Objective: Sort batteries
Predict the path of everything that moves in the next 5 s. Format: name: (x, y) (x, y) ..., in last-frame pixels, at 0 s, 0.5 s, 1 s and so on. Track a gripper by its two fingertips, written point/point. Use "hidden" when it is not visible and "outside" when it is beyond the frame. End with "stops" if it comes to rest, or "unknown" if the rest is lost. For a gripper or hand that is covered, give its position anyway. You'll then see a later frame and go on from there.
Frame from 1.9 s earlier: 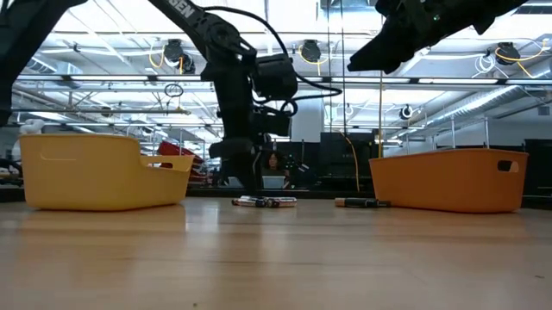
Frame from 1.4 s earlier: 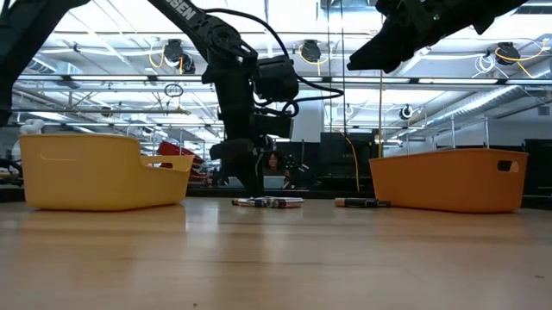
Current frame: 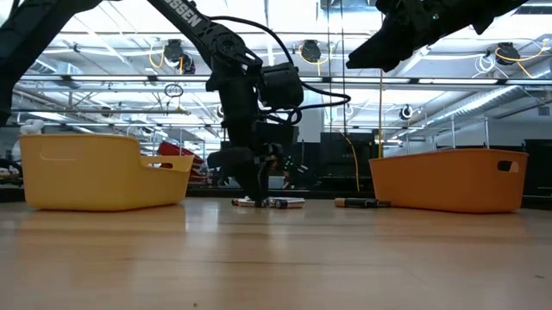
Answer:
silver and black battery: (259, 201) (224, 142) hidden hidden hidden hidden hidden hidden hidden hidden hidden
robot's left gripper: (259, 218)/(255, 221) (247, 146)/(246, 146) (164, 136)/(160, 137) (252, 127)/(254, 130) (280, 171)/(283, 177) (291, 179)/(294, 181) (291, 186)/(295, 188) (283, 199)/(285, 202) (279, 199)/(279, 200) (228, 152)/(227, 152) (153, 136)/(150, 138)

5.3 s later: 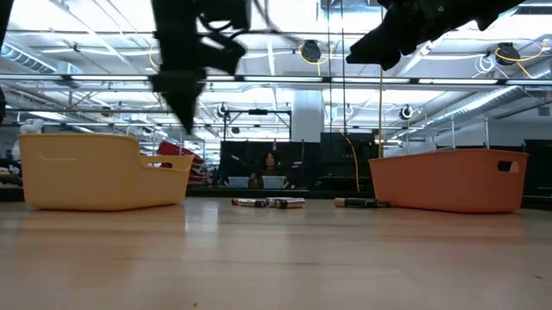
silver and black battery: (245, 201) (245, 201) (245, 201) (248, 201) (251, 201) (241, 158) hidden hidden hidden hidden hidden
silver and black battery: (252, 203) (252, 203) (250, 203) (246, 204) (244, 204) (247, 204) (248, 204) (247, 204) (247, 204) (232, 158) hidden
robot's left gripper: (193, 129)/(191, 135) (239, 175)/(236, 182) (244, 195)/(239, 200) (242, 214)/(235, 218) (244, 219)/(243, 219) (207, 144)/(207, 144) (154, 124)/(151, 125) (230, 164)/(226, 167) (245, 204)/(242, 208) (223, 181)/(222, 182) (164, 121)/(161, 122)

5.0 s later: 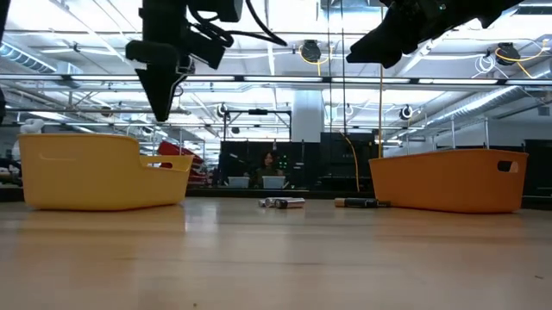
silver and black battery: (290, 203) (290, 203) (290, 203) (290, 203) (270, 201) (187, 137) hidden hidden hidden hidden hidden
robot's left gripper: (164, 121)/(162, 122) (250, 121)/(254, 123) (285, 172)/(291, 177) (293, 194)/(299, 201) (287, 213)/(288, 215) (210, 124)/(209, 124) (183, 118)/(187, 123) (269, 146)/(277, 149) (281, 195)/(289, 200) (283, 205)/(288, 213) (283, 217)/(283, 219)
robot's right gripper: (349, 49)/(346, 58) (350, 49)/(346, 59) (351, 53)/(348, 62) (351, 52)/(347, 61) (351, 52)/(347, 61) (351, 53)/(348, 62) (345, 51)/(342, 60) (339, 64)/(336, 71) (346, 62)/(343, 70) stops

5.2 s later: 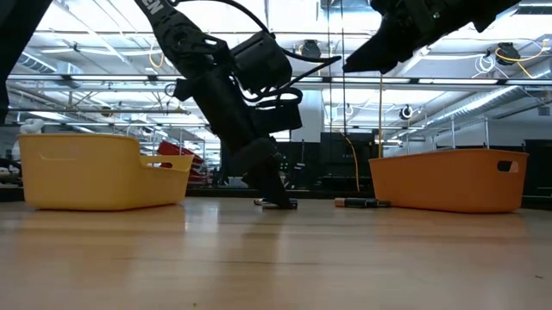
silver and black battery: (264, 202) (264, 202) (264, 202) (264, 202) (265, 202) (251, 204) (214, 209) (165, 219) (102, 239) (176, 229) (200, 223)
robot's left gripper: (278, 222)/(278, 224) (271, 203)/(271, 204) (180, 135)/(180, 134) (223, 121)/(229, 124) (258, 187)/(261, 194) (264, 211)/(263, 217) (247, 177)/(247, 177) (209, 100)/(208, 96) (53, 272)/(32, 271) (152, 245)/(146, 245) (187, 230)/(187, 230)
robot's right gripper: (345, 60)/(342, 68) (345, 61)/(342, 68) (345, 60)/(342, 68) (341, 53)/(339, 61) (343, 54)/(340, 62) (343, 53)/(340, 62) (344, 56)/(341, 64) (345, 57)/(342, 66) (341, 50)/(338, 59) stops

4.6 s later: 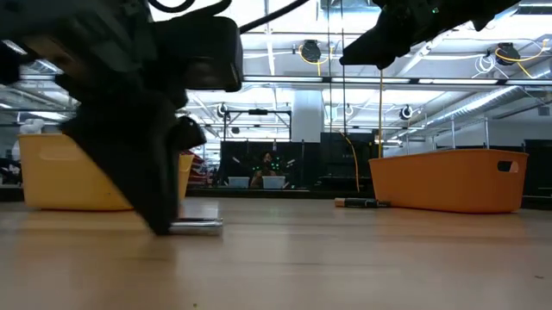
silver and black battery: (191, 226) (195, 225) (188, 229) (205, 231) (278, 236) (383, 240) (425, 236) (423, 226) (420, 217) (385, 153) (341, 74)
robot's left gripper: (165, 242)/(160, 243) (184, 224)/(184, 224) (102, 64)/(94, 55) (174, 154)/(159, 146) (231, 180)/(215, 177) (255, 167)/(250, 175) (227, 149)/(225, 153) (229, 137)/(229, 139) (237, 130)/(240, 131) (235, 74)/(242, 87) (270, 61)/(278, 72)
robot's right gripper: (342, 52)/(339, 60) (342, 52)/(339, 61) (342, 52)/(339, 61) (343, 53)/(340, 62) (343, 53)/(340, 62) (407, 91)/(384, 102) (519, 177)/(420, 169) outside/(522, 257) (489, 246)/(485, 245) (276, 75)/(276, 75) (276, 31)/(276, 31)

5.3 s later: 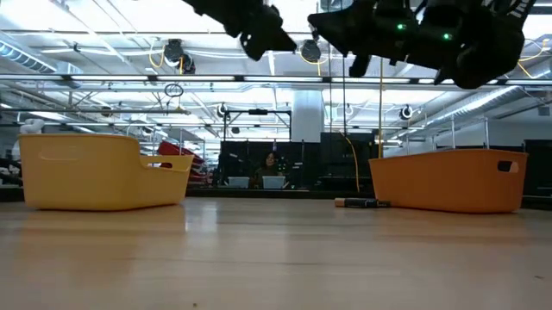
silver and black battery: (315, 28) (314, 22) (314, 22) (314, 16) (314, 14) (314, 14) (313, 15) (306, 22) (235, 68) (154, 111) hidden
robot's left gripper: (286, 36)/(295, 46) (303, 31)/(317, 43) (311, 12)/(320, 36) outside/(324, 21) (314, 1)/(321, 27) (315, 3)/(321, 25) (315, 7)/(320, 26) (310, 11)/(316, 29) (258, 64)/(259, 77) (147, 116)/(149, 119) (154, 111)/(155, 117)
robot's right gripper: (310, 21)/(310, 21) (310, 14)/(310, 14) (310, 14)/(310, 15) (311, 9)/(311, 9) (311, 8)/(311, 9) (311, 9)/(311, 10) (310, 9)/(310, 14) (312, 1)/(312, 16) (320, 36)/(322, 47) (330, 34)/(332, 42) (329, 32)/(331, 40)

